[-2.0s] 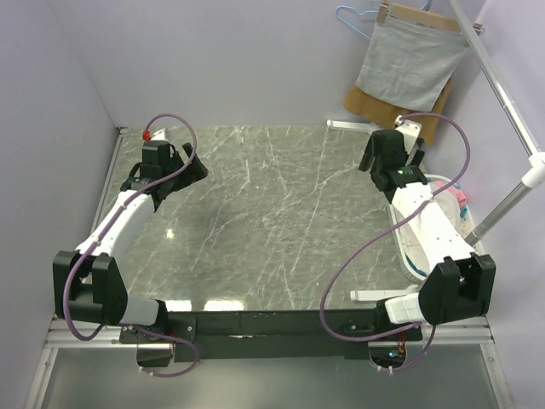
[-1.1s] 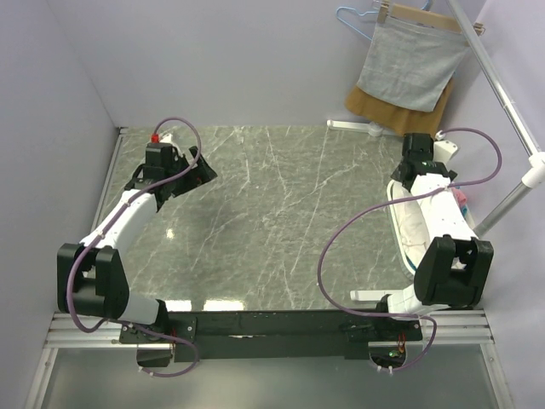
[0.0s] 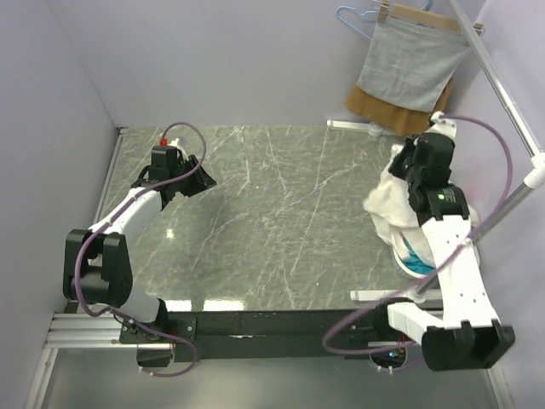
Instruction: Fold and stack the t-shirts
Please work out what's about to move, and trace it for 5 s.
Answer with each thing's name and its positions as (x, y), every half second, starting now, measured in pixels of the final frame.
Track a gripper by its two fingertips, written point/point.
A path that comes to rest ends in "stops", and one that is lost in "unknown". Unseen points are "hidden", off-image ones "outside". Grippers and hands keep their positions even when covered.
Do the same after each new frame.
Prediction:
white t-shirt with red Coca-Cola print: (414, 208) (385, 182) (266, 188) (261, 205) (263, 203) (264, 203) (264, 203) (263, 201) (262, 198) (274, 200) (311, 227)
robot's left gripper: (208, 186)/(216, 183) (208, 187)/(217, 182) (197, 185)/(213, 176) (198, 209)/(219, 199) (235, 235)/(257, 232) (233, 222)/(258, 219) (206, 217)/(230, 207) (200, 220)/(223, 209) (212, 213)/(212, 213) (185, 153)/(185, 153) (139, 138)/(143, 136)
robot's right gripper: (398, 158)/(398, 158) (373, 128)/(373, 128) (290, 145)/(290, 145) (277, 169)/(285, 168) (305, 160)/(331, 162) (291, 220)/(316, 216) (271, 244)/(294, 236) (272, 239)/(286, 234) (283, 235)/(283, 235) (307, 178)/(307, 178) (352, 164)/(352, 164)

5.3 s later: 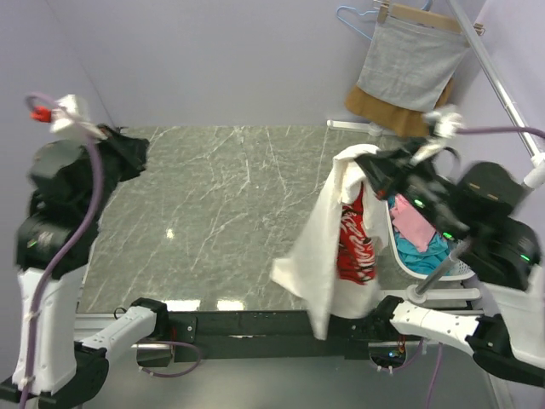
white t-shirt with red Coca-Cola print: (336, 245) (342, 235) (329, 212) (320, 207) (321, 207) (321, 207) (321, 207) (321, 208) (303, 207) (284, 211) (262, 227)
robot's left gripper: (147, 140)/(149, 139) (225, 219)/(238, 217) (278, 229)/(295, 233) (285, 226)/(305, 231) (298, 225)/(311, 228) (309, 222)/(309, 222) (304, 221)/(314, 224) (309, 225)/(309, 225) (270, 174)/(270, 174) (176, 152)/(176, 152) (167, 151)/(167, 151)
robot's right gripper: (352, 150)/(352, 150) (322, 159)/(322, 159) (312, 108)/(312, 108) (308, 115)/(308, 115) (317, 117)/(317, 117) (322, 119)/(322, 119) (322, 120)/(322, 120) (322, 122)/(322, 122) (349, 146)/(349, 146) (368, 173)/(368, 173) (338, 162)/(338, 162)

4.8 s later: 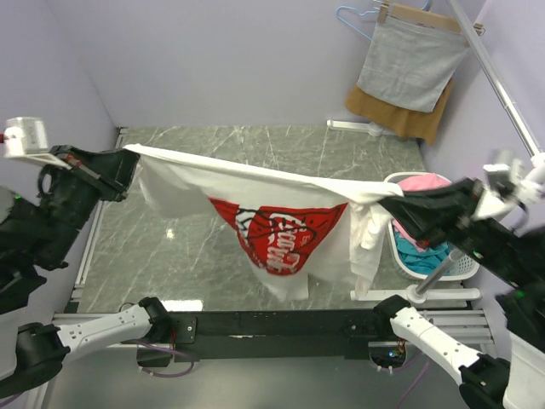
white t-shirt with red Coca-Cola print: (274, 218) (262, 224) (266, 217) (266, 217) (265, 218) (262, 219) (246, 233) (239, 241) stops
robot's left gripper: (142, 144)/(142, 144) (190, 172)/(190, 172) (190, 178)/(190, 178) (194, 175)/(217, 166) (217, 220)/(238, 214) (205, 222)/(226, 214) (177, 237)/(199, 227) (171, 217)/(194, 205) (178, 203)/(201, 191) (183, 207)/(206, 196) (186, 206)/(208, 195)
robot's right gripper: (376, 184)/(376, 184) (303, 156)/(303, 156) (295, 135)/(314, 134) (320, 163)/(346, 165) (311, 208)/(335, 211) (312, 220)/(334, 225) (305, 243)/(328, 246) (298, 213)/(325, 214) (290, 187)/(310, 188) (289, 183)/(296, 183) (289, 190)/(300, 190)

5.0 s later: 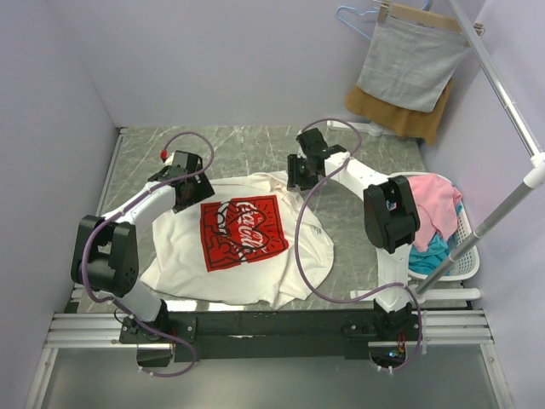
white t-shirt with red Coca-Cola print: (239, 241) (246, 238) (260, 230) (260, 230) (260, 230) (260, 230) (260, 230) (260, 230) (259, 227) (256, 223) (251, 219)
robot's left gripper: (186, 206)/(208, 195) (185, 208)/(208, 197) (185, 207)/(208, 195) (185, 196)/(208, 185) (187, 193)/(210, 182) (197, 194)/(218, 185) (206, 189)/(209, 188) (206, 187)/(206, 187) (191, 163)/(191, 163) (164, 167)/(164, 167) (156, 153)/(156, 153)
robot's right gripper: (288, 189)/(300, 189) (310, 177)/(310, 177) (316, 158)/(333, 160) (334, 165)/(351, 171) (323, 155)/(336, 164) (323, 159)/(330, 163) (322, 159)/(329, 164) (323, 160)/(327, 163) (321, 165)/(321, 165) (323, 143)/(323, 143) (304, 137)/(304, 137)

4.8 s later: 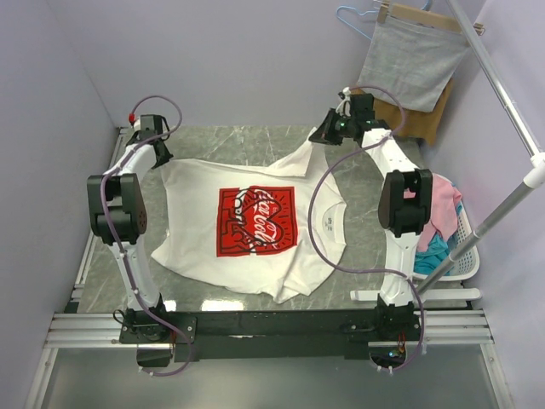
white t-shirt with red Coca-Cola print: (254, 222) (246, 214) (242, 216) (239, 222) (237, 226) (237, 227) (237, 227) (237, 227) (238, 225) (248, 217) (252, 217)
robot's left gripper: (160, 163)/(160, 163) (156, 142)/(156, 142) (158, 167)/(158, 167) (150, 161)/(150, 161) (143, 180)/(143, 180) (125, 193)/(149, 187) (134, 165)/(161, 154) (156, 184)/(180, 174) (159, 186)/(183, 177) (174, 174)/(197, 166) (192, 176)/(216, 168)
robot's right gripper: (310, 140)/(310, 140) (301, 117)/(301, 117) (291, 169)/(291, 169) (295, 178)/(295, 178) (300, 201)/(300, 201) (305, 207)/(315, 210) (305, 176)/(316, 180) (296, 174)/(307, 179) (299, 194)/(309, 198) (308, 168)/(319, 172) (336, 156)/(347, 162)

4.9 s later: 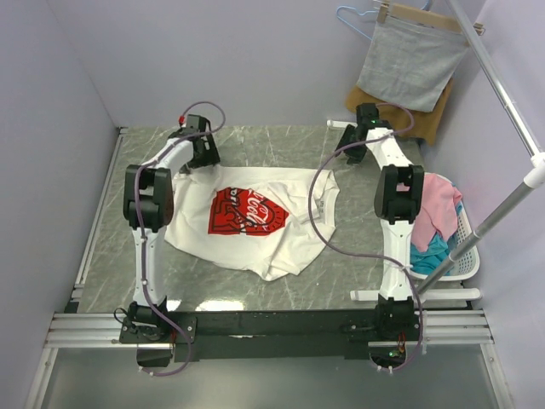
robot's left gripper: (190, 172)/(213, 165) (173, 187)/(198, 174) (164, 236)/(188, 219) (146, 251)/(164, 228) (146, 251)/(162, 228) (145, 240)/(158, 215) (149, 247)/(157, 227) (155, 230)/(155, 230) (151, 221)/(151, 221) (146, 260)/(164, 233) (139, 203)/(157, 180)
robot's right gripper: (335, 156)/(346, 162) (307, 163)/(319, 167) (272, 215)/(284, 215) (268, 219)/(280, 218) (268, 220)/(280, 218) (268, 222)/(280, 220) (270, 223)/(282, 222) (274, 233)/(285, 231) (289, 256)/(301, 255) (299, 253)/(314, 252) (320, 178)/(335, 183)

